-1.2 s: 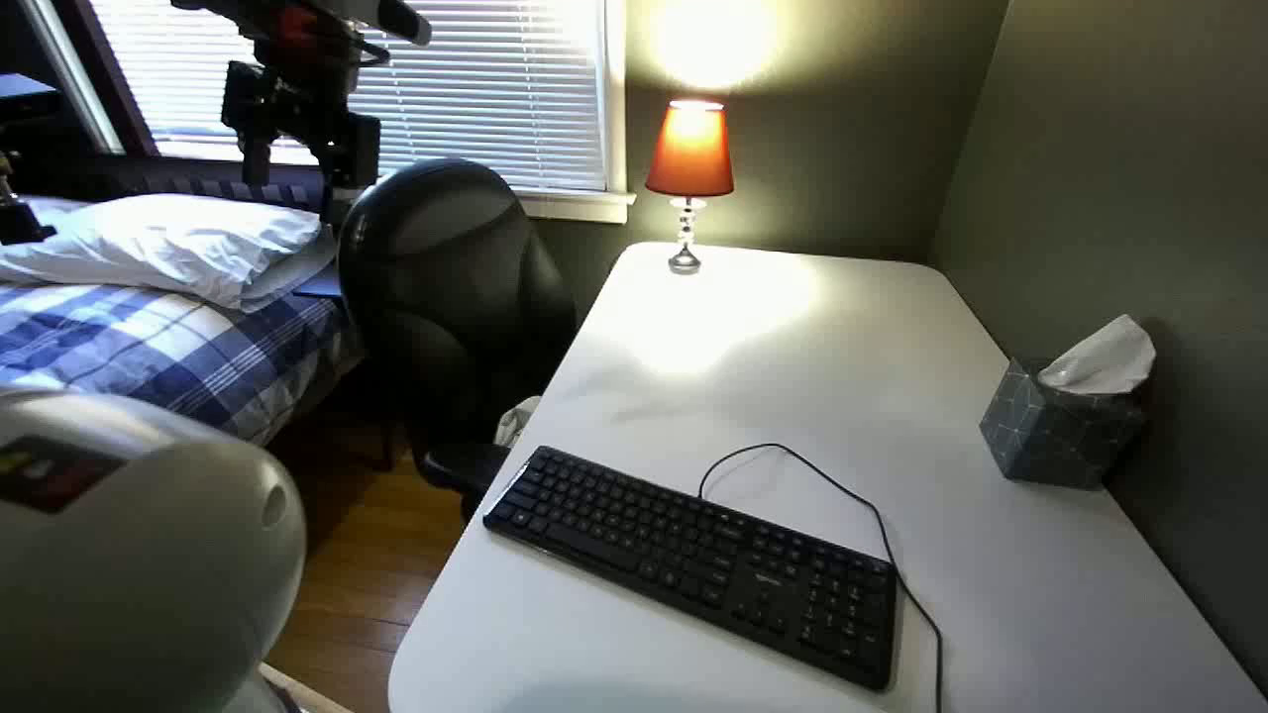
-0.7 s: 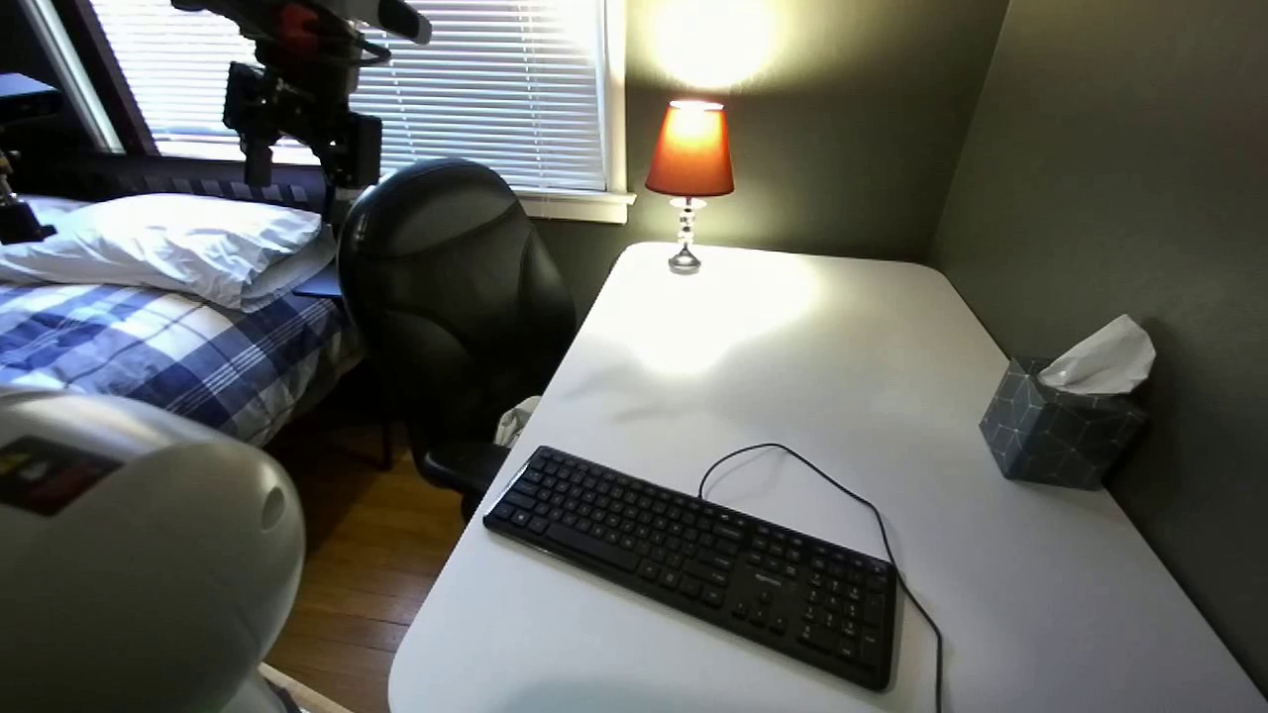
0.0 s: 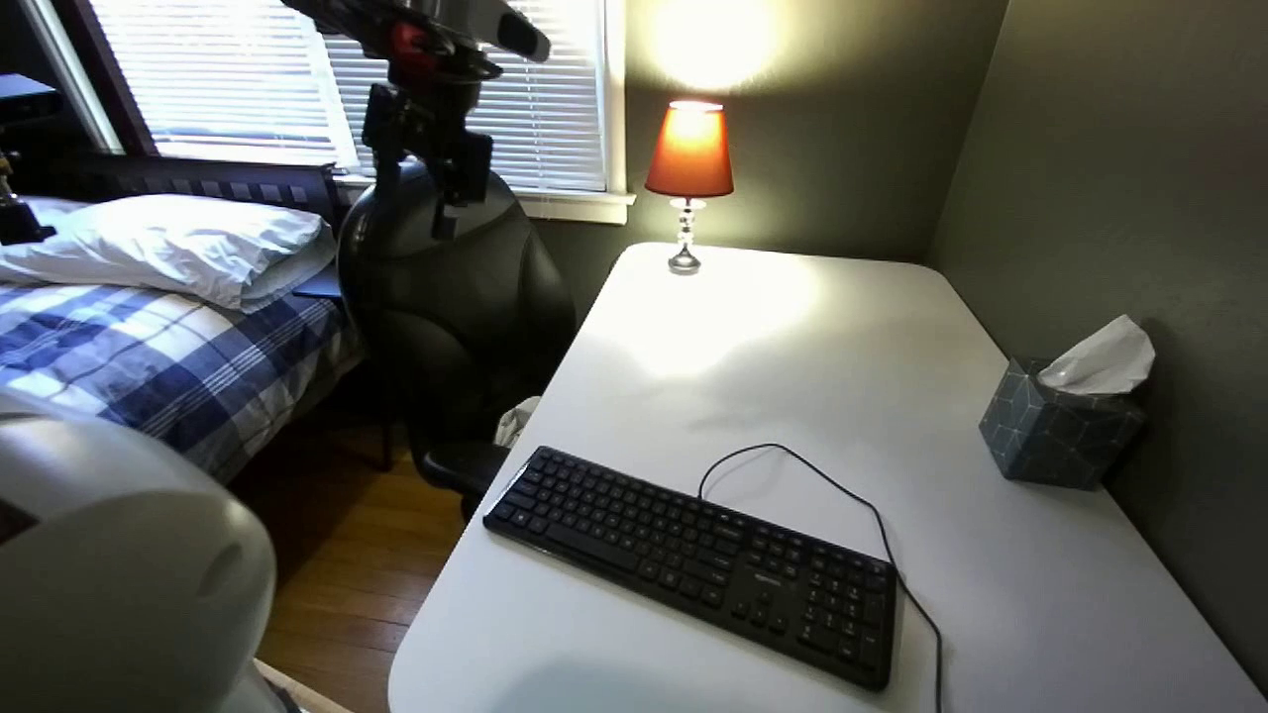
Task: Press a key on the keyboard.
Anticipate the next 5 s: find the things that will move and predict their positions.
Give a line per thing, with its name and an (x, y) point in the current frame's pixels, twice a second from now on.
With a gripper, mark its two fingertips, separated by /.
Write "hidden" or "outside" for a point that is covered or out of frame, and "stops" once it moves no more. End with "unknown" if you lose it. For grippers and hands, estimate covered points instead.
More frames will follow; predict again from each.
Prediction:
gripper: (445, 239)/(390, 204) (552, 273)/(497, 243) (591, 290)/(529, 270) (593, 292)/(531, 272) (620, 340)/(554, 324) (614, 401)/(582, 392) (612, 438)/(611, 438) (621, 455)/(620, 455) (619, 464)/(618, 464) (608, 492)/(608, 492) (604, 501)/(603, 501)

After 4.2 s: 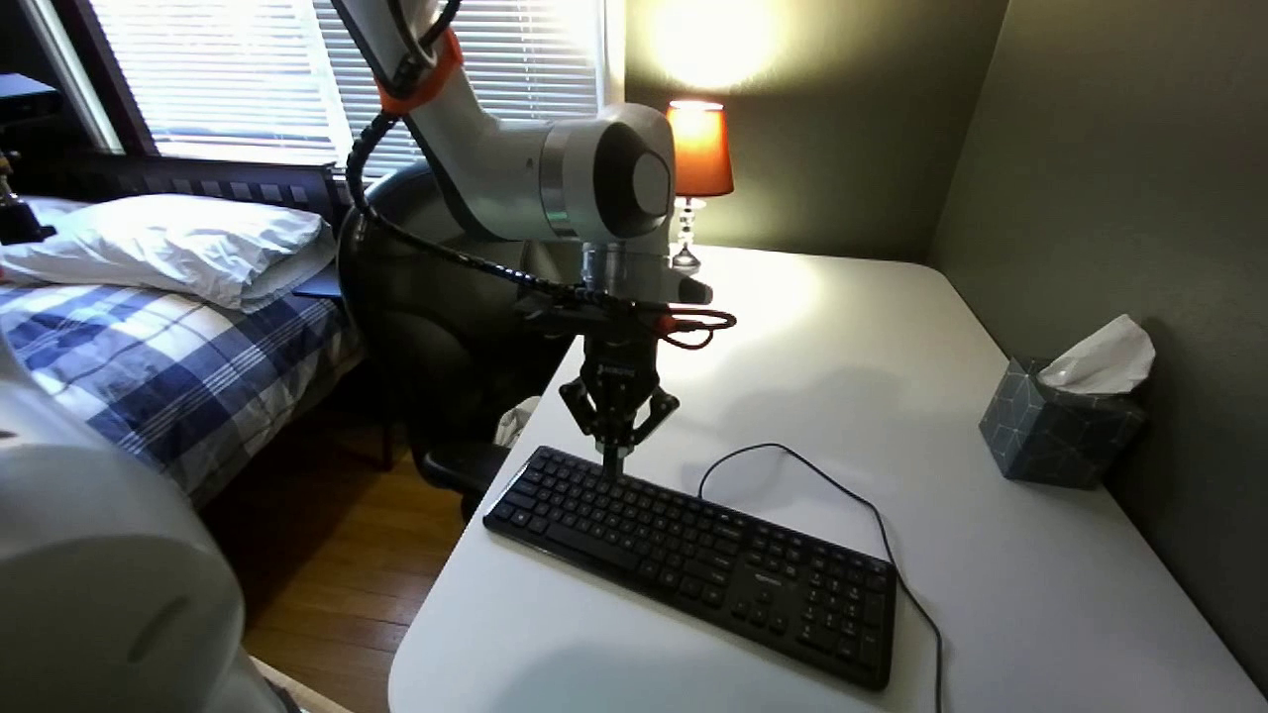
gripper: (616, 478)/(615, 478) (604, 497)/(603, 497) (605, 504)/(605, 504) (610, 514)/(609, 514) (610, 525)/(610, 525) (613, 524)/(612, 524) (613, 524)/(612, 523) (612, 526)/(612, 525) (612, 526)/(612, 525) (613, 526)/(612, 525) (616, 515)/(615, 515)

